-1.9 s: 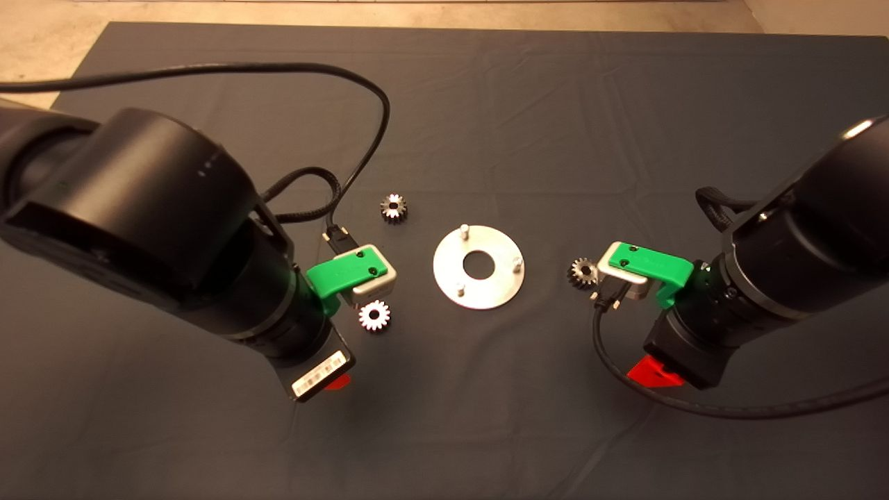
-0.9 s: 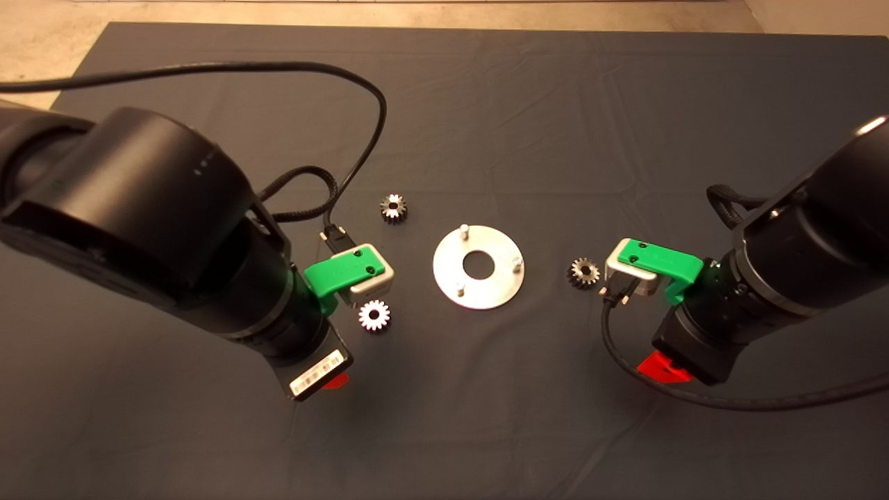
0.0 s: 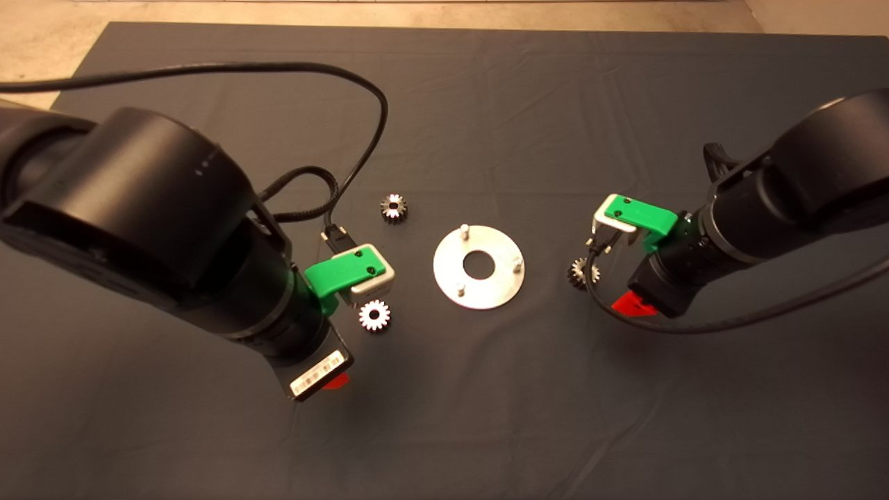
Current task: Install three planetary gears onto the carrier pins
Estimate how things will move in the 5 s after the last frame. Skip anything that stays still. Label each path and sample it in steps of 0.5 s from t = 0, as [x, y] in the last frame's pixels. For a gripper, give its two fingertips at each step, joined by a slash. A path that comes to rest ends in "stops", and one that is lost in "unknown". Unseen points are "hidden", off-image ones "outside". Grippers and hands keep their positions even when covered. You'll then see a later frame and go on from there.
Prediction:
robot's right gripper: [618, 310]/[645, 271] [610, 296]/[636, 261] [611, 291]/[637, 257] [609, 299]/[636, 267] [602, 297]/[629, 266] [594, 298]/[620, 268] [593, 297]/[620, 268] [585, 294]/[613, 265] [577, 294]/[604, 265] [580, 292]/[604, 267] [583, 289]/[602, 269]

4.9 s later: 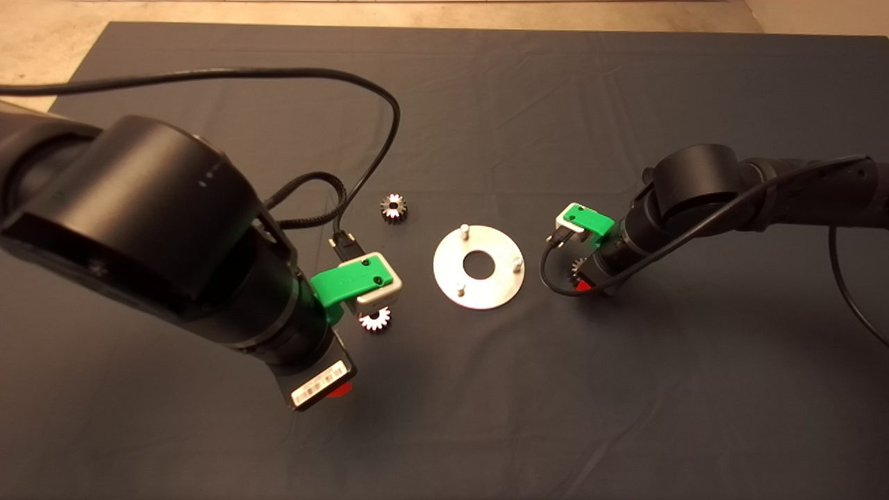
small steel gear: [583, 272] [584, 271] [585, 271] [585, 271] [579, 268] [568, 247] [561, 249] [537, 255] [528, 256] stops
robot's right gripper: [583, 289]/[602, 269] [584, 285]/[598, 270] [583, 284]/[597, 271] [584, 284]/[596, 271] [580, 283]/[592, 270] [570, 257]/[582, 244] [565, 261]/[577, 247] [543, 269]/[554, 255] [528, 273]/[539, 258] stops

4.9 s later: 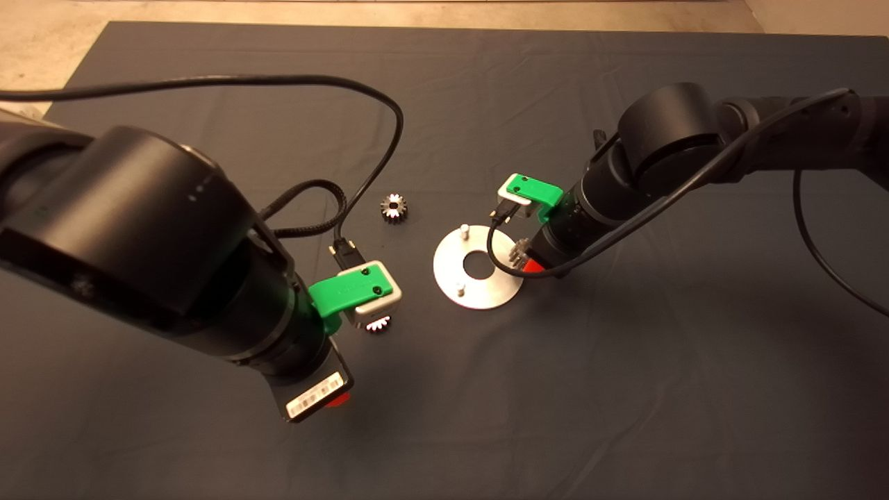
robot's right gripper: [528, 268]/[539, 254] [510, 264]/[521, 249] [527, 265]/[537, 250] [538, 267]/[548, 252] [536, 271]/[546, 255] [535, 276]/[544, 260] [532, 274]/[542, 258] [525, 270]/[535, 255] stops

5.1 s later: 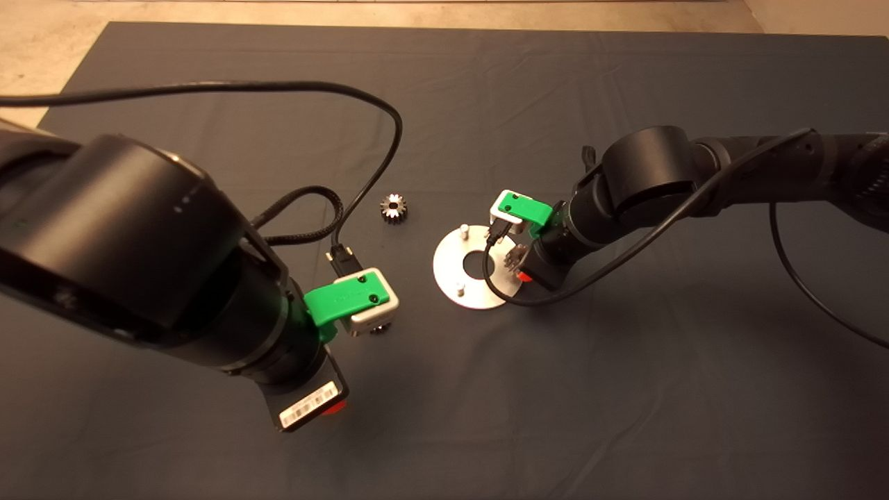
small steel gear: [518, 260] [518, 257] [517, 255] [517, 253] [516, 253] [513, 251] [510, 249] [510, 249] [507, 258] [507, 251] [508, 244]
robot's right gripper: [522, 272]/[532, 257] [522, 269]/[531, 254] [521, 266]/[530, 250] [520, 266]/[530, 250] [521, 267]/[529, 251] [518, 264]/[527, 247] [515, 261]/[524, 245] [515, 261]/[524, 245] [513, 272]/[524, 252] [515, 261]/[526, 241] [530, 260]/[540, 239]

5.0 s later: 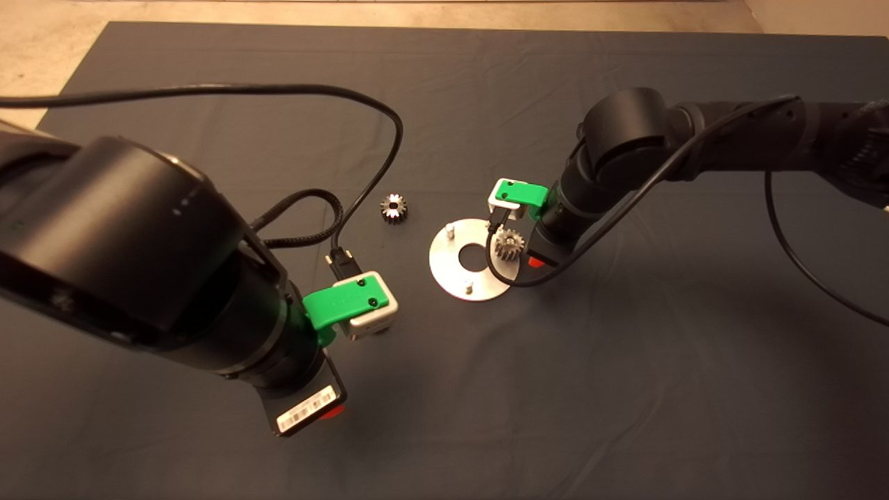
robot's left gripper: [310, 354]/[335, 405] [309, 354]/[334, 405] [318, 354]/[342, 406] [365, 331]/[386, 383] [386, 320]/[405, 371] [394, 324]/[411, 371] [397, 302]/[412, 344] [392, 291]/[406, 329] [384, 298]/[399, 335] [380, 303]/[394, 341] [378, 296]/[391, 333]
robot's right gripper: [530, 260]/[540, 239] [572, 289]/[578, 266] [608, 285]/[615, 263] [633, 293]/[640, 270] [700, 400]/[693, 363] [739, 423]/[729, 383] stops

